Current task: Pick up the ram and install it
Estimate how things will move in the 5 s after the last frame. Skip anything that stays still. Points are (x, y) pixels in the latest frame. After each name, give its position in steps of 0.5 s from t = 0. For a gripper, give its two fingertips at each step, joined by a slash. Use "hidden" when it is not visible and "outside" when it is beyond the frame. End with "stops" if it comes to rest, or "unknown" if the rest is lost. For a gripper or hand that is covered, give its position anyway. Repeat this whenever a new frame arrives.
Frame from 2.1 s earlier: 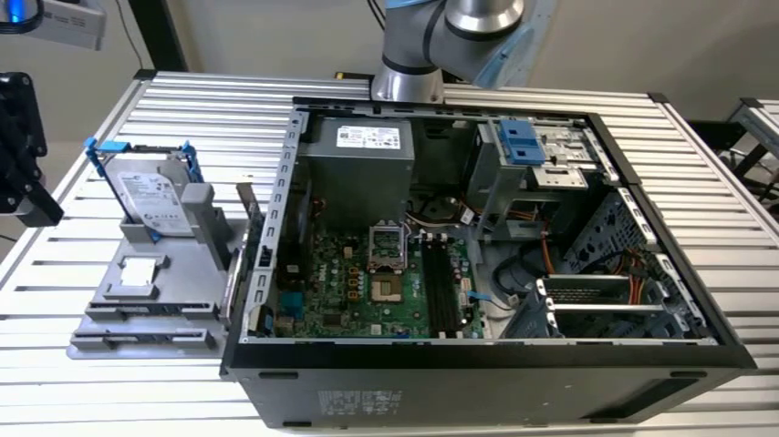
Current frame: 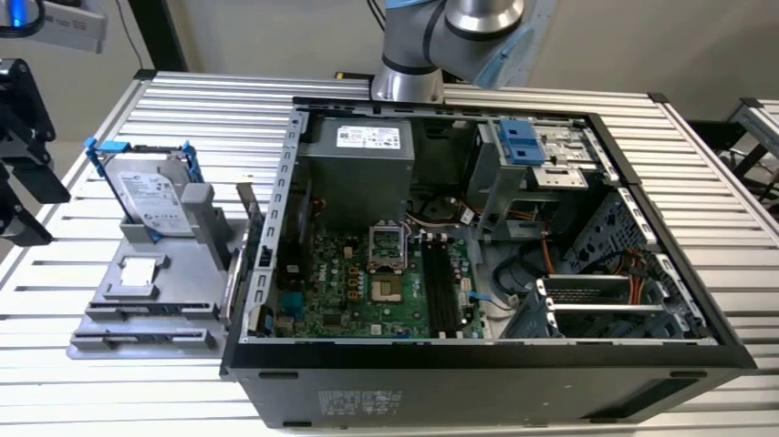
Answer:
gripper: (58, 170)/(17, 257) (64, 176)/(22, 262) (70, 183)/(29, 269) (77, 191)/(38, 276) (84, 198)/(47, 282) (89, 204)/(54, 288) (94, 210)/(60, 293) (97, 215)/(64, 297) (101, 219)/(69, 302) (105, 225)/(75, 307) (111, 231)/(82, 312)

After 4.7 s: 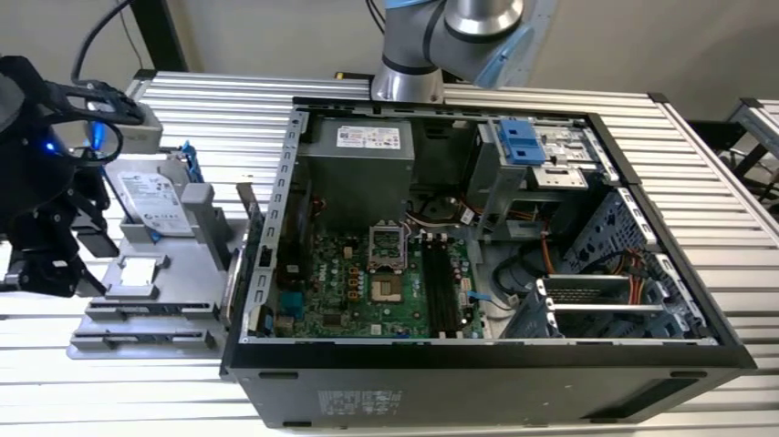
gripper: (108, 228)/(78, 309) (113, 233)/(85, 314) (119, 239)/(92, 319) (123, 245)/(97, 324) (126, 250)/(102, 328) (130, 255)/(106, 332) (134, 260)/(110, 337) (138, 265)/(114, 340) (141, 269)/(118, 344) (144, 275)/(121, 350) (146, 282)/(124, 356)

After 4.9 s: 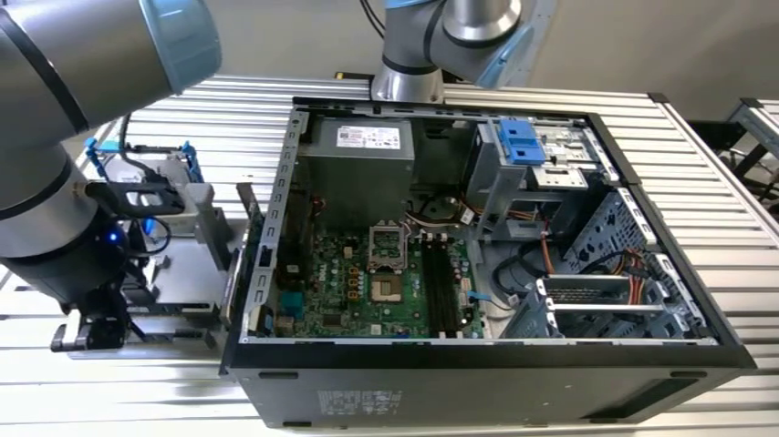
gripper: (146, 281)/(123, 355) (148, 286)/(126, 360) (152, 289)/(127, 363) (154, 292)/(128, 366) (155, 296)/(130, 369) (155, 296)/(130, 369) (154, 295)/(129, 368) (154, 295)/(129, 368) (154, 294)/(129, 368) (152, 294)/(126, 368) (148, 294)/(121, 368)

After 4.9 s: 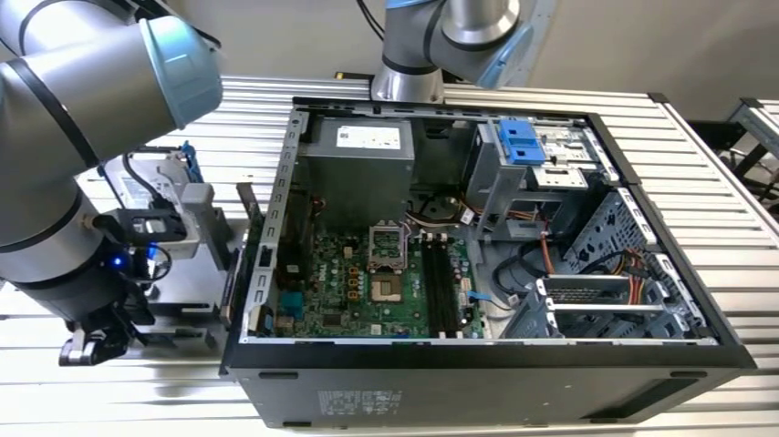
RAM stick: (142, 336) (142, 335) (142, 334) (141, 333) (140, 331) (140, 329) (139, 328) (131, 320) (124, 311) (116, 302) (106, 291)
gripper: (148, 294)/(122, 368) (146, 294)/(119, 368) (138, 333)/(138, 333) (138, 333)/(138, 333) (138, 333)/(138, 333) (137, 332)/(137, 332) (134, 328)/(134, 328) (130, 324)/(130, 324) (122, 314)/(122, 314) (113, 304)/(113, 304) (102, 293)/(102, 293)

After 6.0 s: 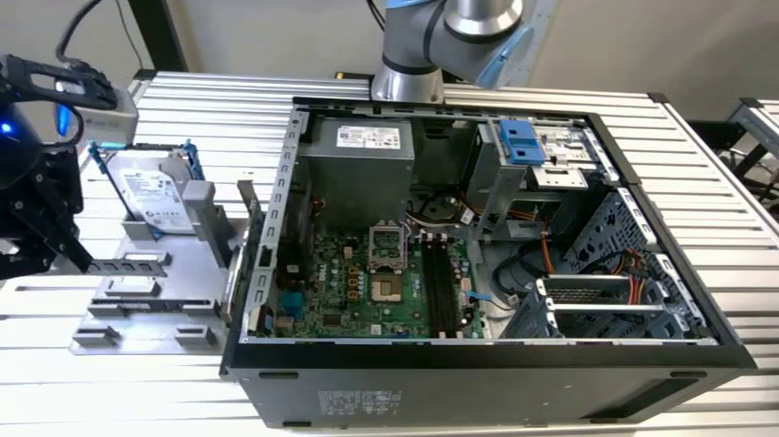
RAM stick: (86, 267) (72, 251) (57, 235) (42, 217) (38, 213) (41, 212) (51, 212) (69, 212) (89, 212) (109, 213) (130, 213)
gripper: (79, 267)/(79, 267) (65, 252)/(65, 252) (51, 235)/(51, 235) (34, 217)/(34, 217) (27, 209)/(27, 209) (28, 209)/(28, 209) (40, 209)/(40, 209) (58, 209)/(58, 209) (79, 209)/(79, 209) (101, 210)/(101, 210) (122, 210)/(122, 210)

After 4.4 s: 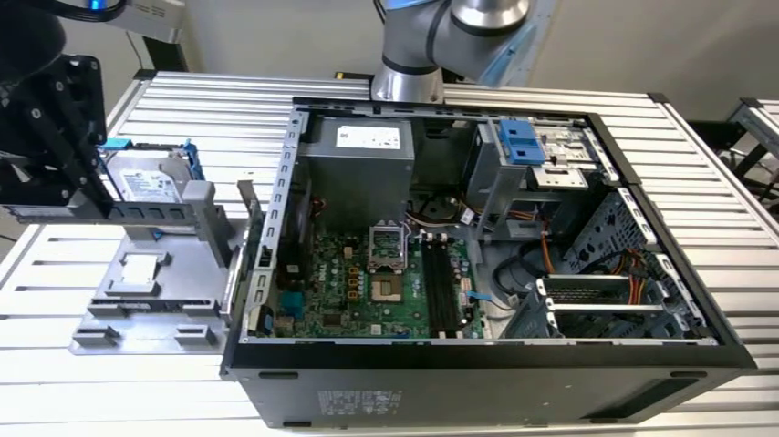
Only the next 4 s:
RAM stick: (105, 212) (126, 213) (141, 214) (152, 214) (156, 214) (168, 214) (185, 214) (202, 214) (212, 214)
gripper: (96, 210)/(96, 210) (118, 210)/(118, 210) (136, 210)/(136, 210) (147, 210)/(147, 210) (153, 210)/(153, 210) (154, 210)/(154, 210) (174, 211)/(174, 211) (194, 211)/(194, 211) (216, 211)/(216, 211)

